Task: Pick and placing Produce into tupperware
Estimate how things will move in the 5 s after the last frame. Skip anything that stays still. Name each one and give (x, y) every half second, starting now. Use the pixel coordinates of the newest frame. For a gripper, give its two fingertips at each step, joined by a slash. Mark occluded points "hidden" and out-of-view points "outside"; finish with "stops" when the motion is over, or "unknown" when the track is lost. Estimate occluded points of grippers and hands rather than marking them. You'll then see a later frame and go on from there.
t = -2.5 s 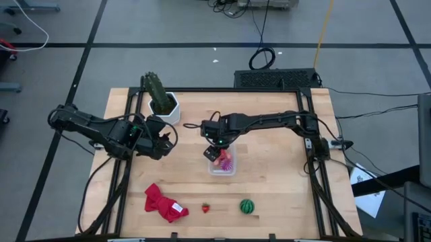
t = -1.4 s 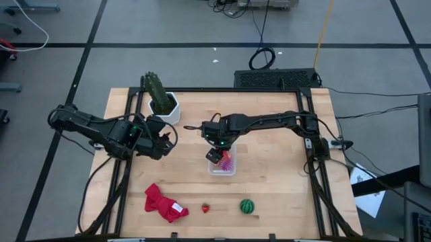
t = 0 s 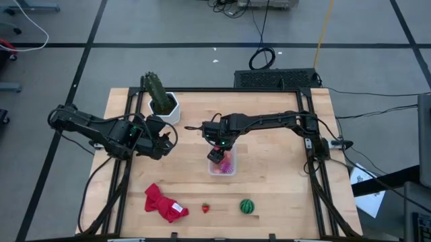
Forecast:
robot's left gripper: (162, 125)/(170, 133) (162, 124)/(170, 132) (162, 128)/(169, 137) (178, 147)/(183, 157) (195, 190)/(197, 202) (193, 206)/(197, 217) (198, 203)/(206, 210) (196, 203)/(206, 207) (205, 209)/(214, 213) (204, 209)/(214, 209) (194, 215)/(206, 217)
robot's right gripper: (216, 158)/(223, 149) (215, 158)/(222, 149) (216, 168)/(220, 157) (248, 190)/(252, 175) (256, 199)/(258, 184) (254, 187)/(256, 171) stops

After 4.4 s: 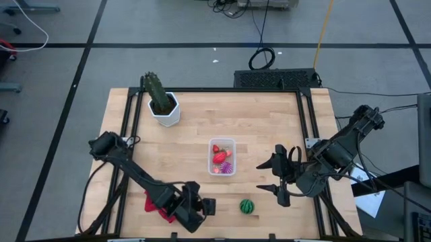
robot's left gripper: (203, 207)/(213, 208) (189, 213)/(201, 214) (199, 220)/(210, 222) (200, 220)/(211, 221) (198, 222)/(209, 223) (200, 215)/(211, 217) (199, 214)/(210, 215) (201, 212)/(212, 213) (200, 214)/(211, 215) (200, 210)/(211, 211) (199, 209)/(210, 210)

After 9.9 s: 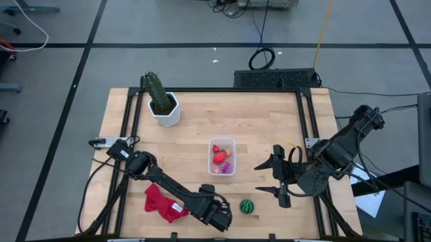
robot's left gripper: (206, 204)/(212, 206) (205, 204)/(212, 205) (210, 186)/(217, 188) (215, 162)/(222, 164) (219, 150)/(226, 152) (218, 153)/(225, 154) (219, 150)/(225, 152) stops
robot's right gripper: (256, 188)/(255, 170) (256, 188)/(255, 170) (256, 188)/(255, 170) (263, 180)/(261, 161) (276, 160)/(275, 142) (273, 163)/(272, 145) (271, 165)/(270, 147) (268, 169)/(267, 150) stops

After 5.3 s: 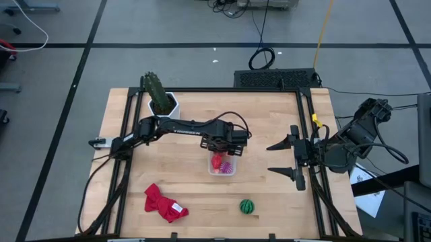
robot's left gripper: (218, 149)/(228, 152) (221, 147)/(233, 150) (196, 162)/(208, 168) (171, 188)/(184, 193) (155, 188)/(167, 193) (143, 188)/(155, 193) stops
robot's right gripper: (268, 169)/(267, 150) (268, 169)/(267, 150) (274, 184)/(269, 166) (268, 205)/(261, 189) (268, 199)/(269, 187) (265, 218)/(268, 201) (257, 219)/(262, 204) (252, 227)/(257, 213) (254, 218)/(256, 204) (249, 216)/(249, 201) (255, 210)/(258, 194)

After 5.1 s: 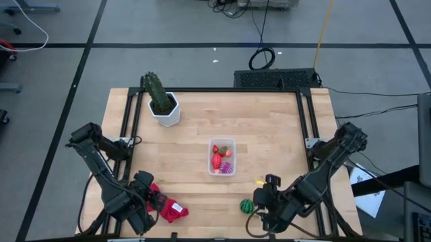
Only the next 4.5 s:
robot's right gripper: (256, 213)/(258, 196) (257, 212)/(259, 196) (258, 207)/(261, 192) (261, 200)/(266, 186) (263, 200)/(269, 186) (269, 204)/(276, 186) (273, 202)/(281, 183) (272, 204)/(279, 184) (272, 208)/(276, 187) (272, 208)/(277, 187)

